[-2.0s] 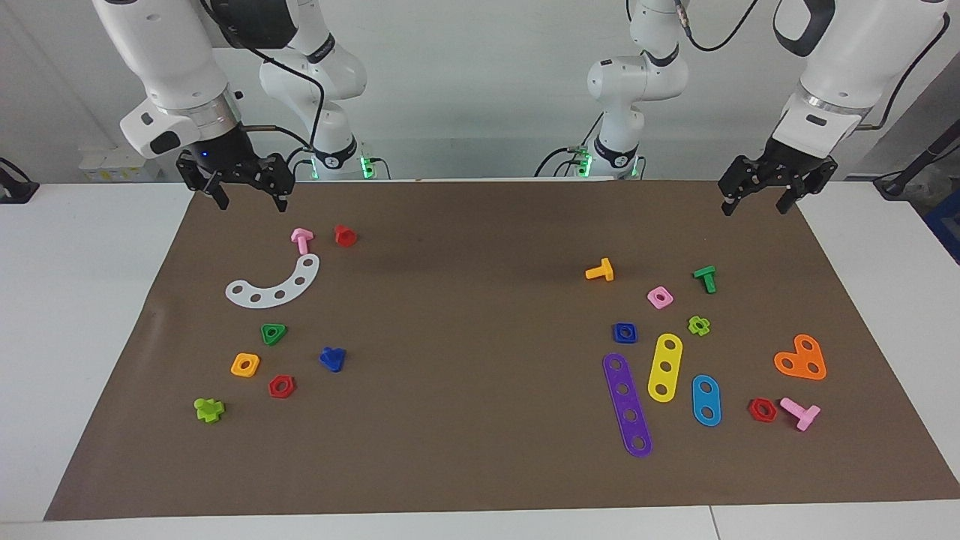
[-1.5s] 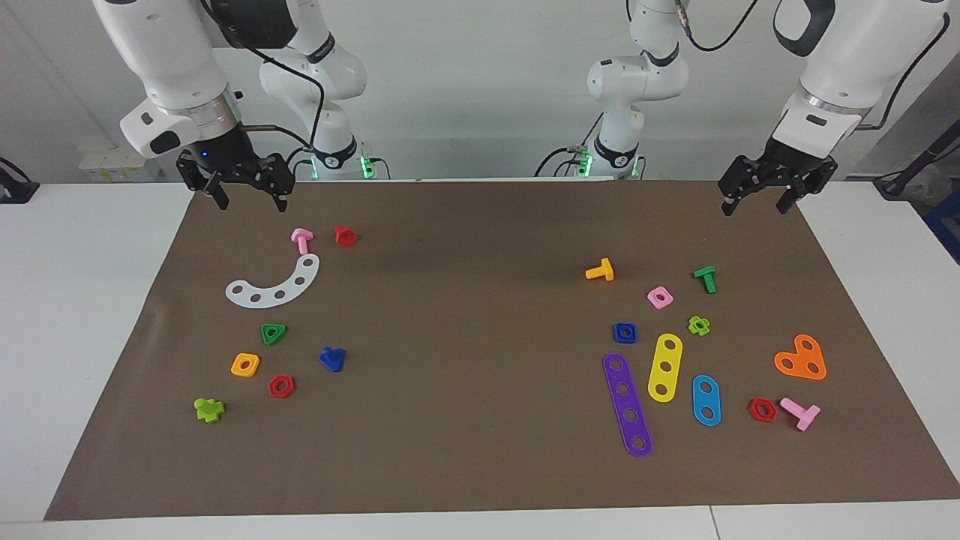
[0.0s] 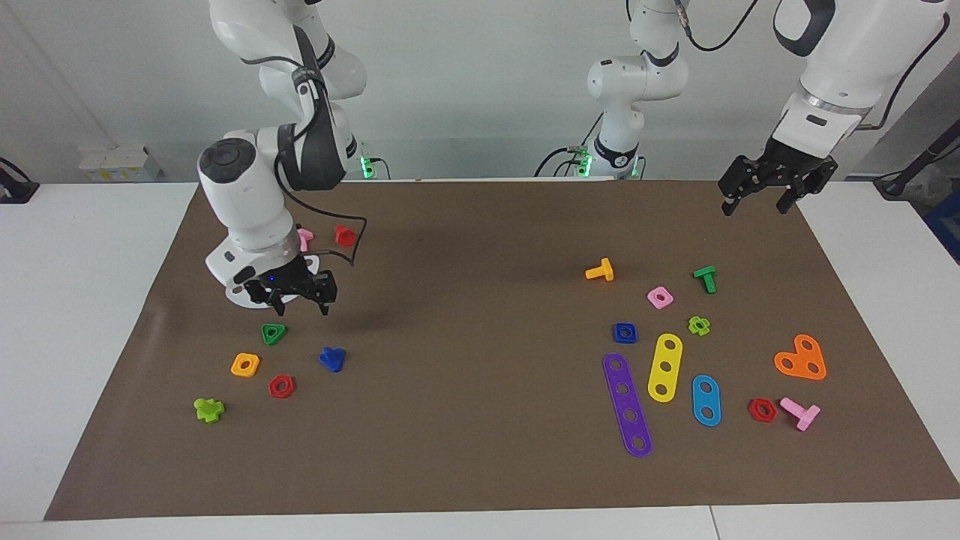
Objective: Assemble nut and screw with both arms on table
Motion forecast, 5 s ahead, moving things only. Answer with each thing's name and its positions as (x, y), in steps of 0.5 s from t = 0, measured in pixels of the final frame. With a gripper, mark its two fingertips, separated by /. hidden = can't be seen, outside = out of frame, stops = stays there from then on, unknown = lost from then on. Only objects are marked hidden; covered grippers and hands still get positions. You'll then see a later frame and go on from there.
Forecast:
blue screw: (333, 359) (333, 359) (333, 359) (333, 359) (333, 359) (344, 356) (403, 330) (460, 307) (473, 308) (484, 311) (490, 312)
robot's right gripper: (282, 312)/(324, 312) (302, 339)/(335, 337) (310, 349)/(342, 345) (313, 360)/(343, 356) (323, 362)/(331, 361) (329, 359)/(338, 358) (394, 331)/(403, 332) (456, 307)/(463, 307) (489, 304)/(497, 304) (483, 311)/(501, 310) (413, 302)/(459, 306)

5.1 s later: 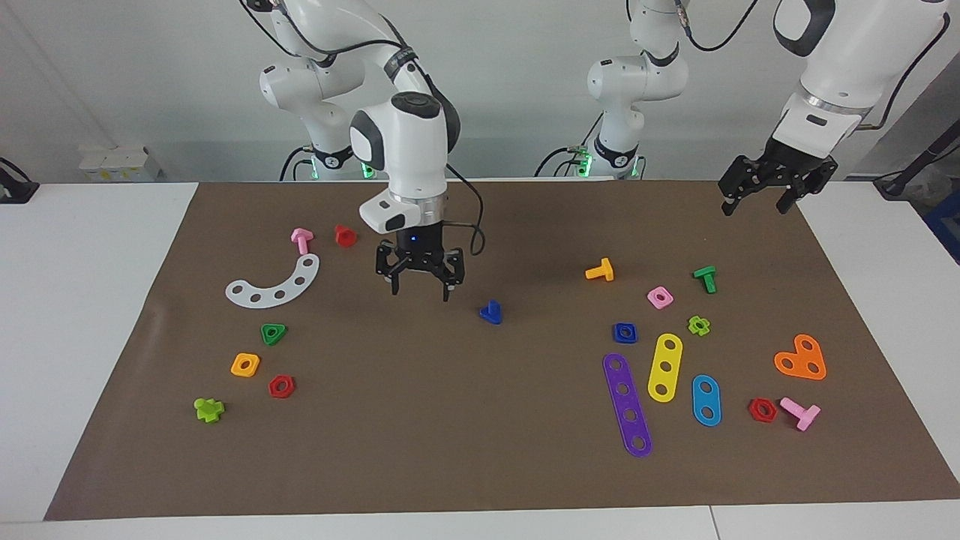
blue square nut: (624, 333) (624, 333) (624, 333) (624, 333) (624, 333) (624, 333) (621, 335) (581, 328) (512, 310) (491, 302) (492, 305)
robot's left gripper: (731, 210)/(782, 208) (726, 211)/(778, 209) (682, 264)/(731, 265) (634, 330)/(677, 334) (614, 339)/(652, 345) (607, 331)/(637, 337) (613, 329)/(633, 332) (579, 331)/(599, 333) (485, 300)/(505, 301) stops
robot's right gripper: (396, 293)/(442, 299) (288, 261)/(336, 271) (214, 233)/(268, 237) (219, 221)/(273, 224) stops

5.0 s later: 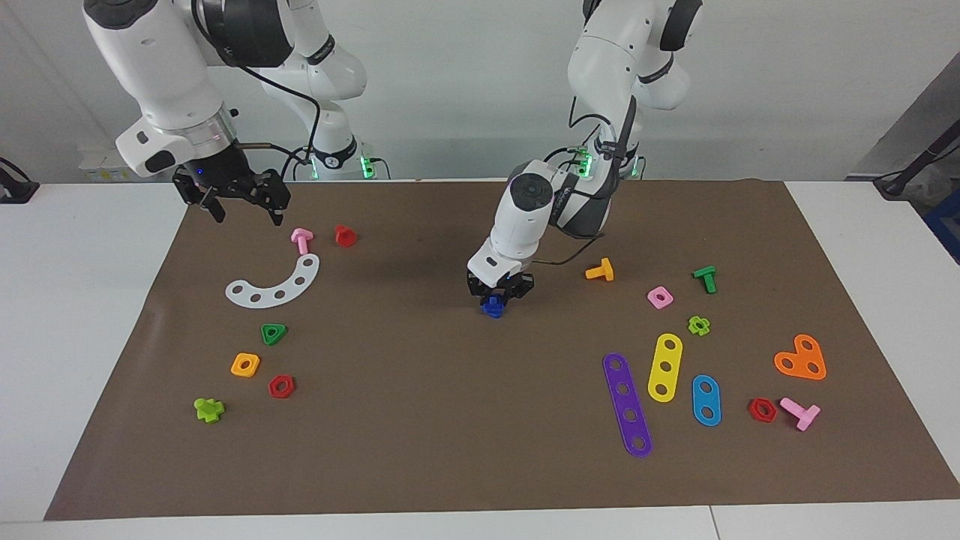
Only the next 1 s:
robot's left gripper: (482, 302)/(501, 303) (498, 317)/(534, 316) (685, 311)/(730, 312)

